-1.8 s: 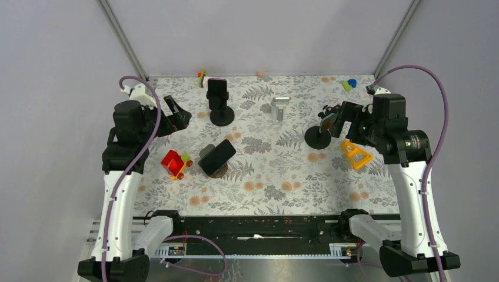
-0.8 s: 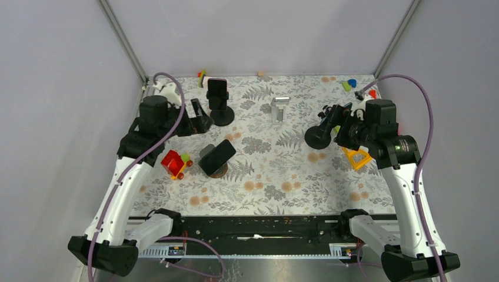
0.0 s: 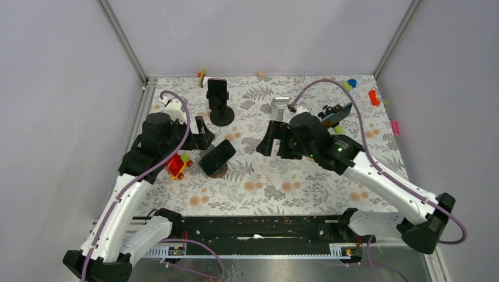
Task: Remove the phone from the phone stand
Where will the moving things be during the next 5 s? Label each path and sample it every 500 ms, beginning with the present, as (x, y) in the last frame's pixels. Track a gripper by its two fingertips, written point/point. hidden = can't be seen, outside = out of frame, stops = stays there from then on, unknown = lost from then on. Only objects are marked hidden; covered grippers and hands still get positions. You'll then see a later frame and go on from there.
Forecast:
robot's left gripper: (192, 133)/(214, 134) (186, 143)/(209, 144) (180, 147)/(203, 148) stops
robot's right gripper: (257, 149)/(278, 151) (231, 150)/(252, 156) (221, 138)/(238, 152) (223, 140)/(237, 156) (222, 139)/(236, 155) (222, 140)/(236, 155) (220, 141)/(235, 156) stops

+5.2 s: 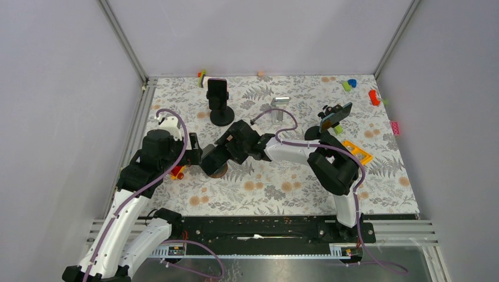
black phone: (217, 157) (217, 157) (218, 156) (219, 155) (221, 153) (225, 150) (234, 150) (255, 154) (266, 178) (272, 192) (274, 190)
robot's right gripper: (216, 142)/(229, 156) (217, 143)/(229, 156) (218, 143)/(229, 156) (219, 140)/(231, 152) (224, 137)/(235, 149) (224, 133)/(236, 144) (231, 131)/(246, 139) (251, 139)/(268, 140) (261, 169)/(272, 157) (268, 199)/(267, 178) (268, 199)/(266, 178)

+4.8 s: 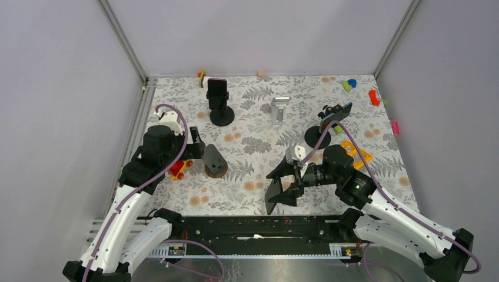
black phone: (274, 194) (276, 180) (287, 176) (288, 180) (288, 183) stops
robot's left gripper: (181, 144)/(204, 144) (181, 145)/(204, 145) (181, 146)/(204, 145) (180, 146)/(204, 145) (180, 146)/(204, 145) (181, 146)/(204, 145) (181, 146)/(204, 145) (181, 145)/(204, 144) (177, 140)/(201, 137) (186, 139)/(209, 139) (195, 140)/(216, 141)
robot's right gripper: (268, 199)/(266, 178) (267, 179)/(275, 163) (276, 168)/(293, 159) (278, 169)/(296, 165) (278, 171)/(296, 167) (278, 172)/(295, 170) (277, 173)/(297, 170) (278, 165)/(298, 160) (276, 147)/(300, 140) (299, 114)/(320, 121) (341, 99)/(354, 117)

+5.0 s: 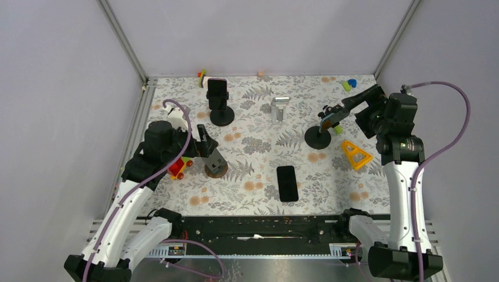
black clamp stand with round base: (321, 129) (321, 129) (321, 129) (321, 129) (321, 129) (321, 129) (321, 129) (321, 129) (321, 129) (320, 129) (295, 134)
blue-edged phone: (336, 116) (336, 116) (336, 116) (336, 116) (336, 116) (336, 116) (336, 116) (336, 116) (336, 116) (335, 116) (308, 118)
robot's right gripper: (343, 100)/(356, 119) (341, 111)/(352, 130) (336, 115)/(343, 135) (334, 112)/(337, 131) (331, 110)/(333, 127) (329, 110)/(329, 128) (328, 109)/(326, 127) (330, 109)/(325, 127) (325, 111)/(321, 127) (324, 112)/(322, 128) (301, 117)/(304, 132)

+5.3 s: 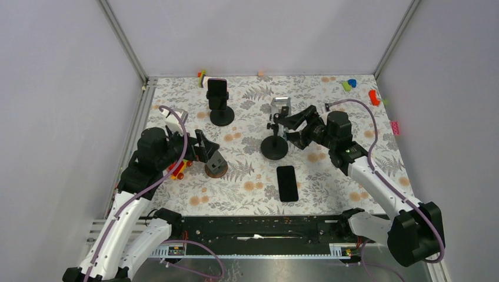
black clamp stand with round base: (275, 138) (250, 154) (253, 169) stops
blue-edged phone: (286, 119) (259, 134) (260, 152) (260, 153) (263, 153) (263, 153) (263, 153) (263, 153) (263, 152) stops
robot's left gripper: (199, 140)/(218, 144) (202, 136)/(220, 146) (211, 137)/(226, 150) (219, 141)/(234, 156) (224, 140)/(238, 157) (237, 142)/(246, 164) (246, 137)/(253, 159) (251, 135)/(257, 156) (253, 139)/(258, 155) (256, 144)/(259, 154) (259, 147)/(260, 153)
robot's right gripper: (279, 121)/(284, 134) (253, 138)/(259, 149) (255, 158)/(262, 167) (256, 161)/(263, 168) (259, 164)/(269, 169) (268, 160)/(281, 159) (271, 161)/(285, 160) (272, 162)/(287, 160) (272, 163)/(287, 163) (264, 149)/(274, 155) (260, 153)/(269, 161)

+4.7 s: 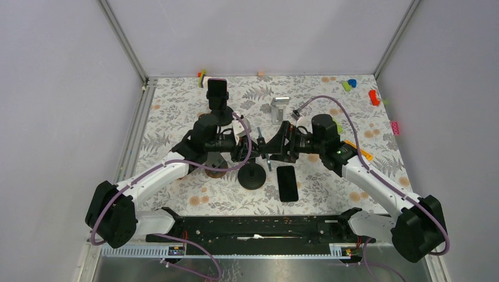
black clamp stand with round base: (253, 167) (253, 167) (253, 167) (253, 167) (253, 167) (255, 167) (257, 168) (261, 178) (264, 187) stops
blue-edged phone: (264, 149) (265, 149) (265, 149) (265, 149) (265, 149) (266, 150) (267, 152) (268, 159) (269, 167) stops
robot's left gripper: (258, 147)/(260, 153) (259, 147)/(260, 153) (259, 147)/(260, 153) (259, 148)/(261, 153) (260, 148)/(261, 153) (261, 148)/(262, 154) (263, 154)/(263, 160) (265, 166)/(264, 172) stops
robot's right gripper: (261, 150)/(270, 157) (259, 154)/(268, 163) (262, 154)/(267, 164) (263, 156)/(267, 167) (262, 157)/(265, 166) (263, 160)/(265, 166) (262, 171)/(266, 163) (267, 181)/(269, 163) (269, 182)/(270, 162) (269, 186)/(271, 162) (273, 189)/(276, 163)

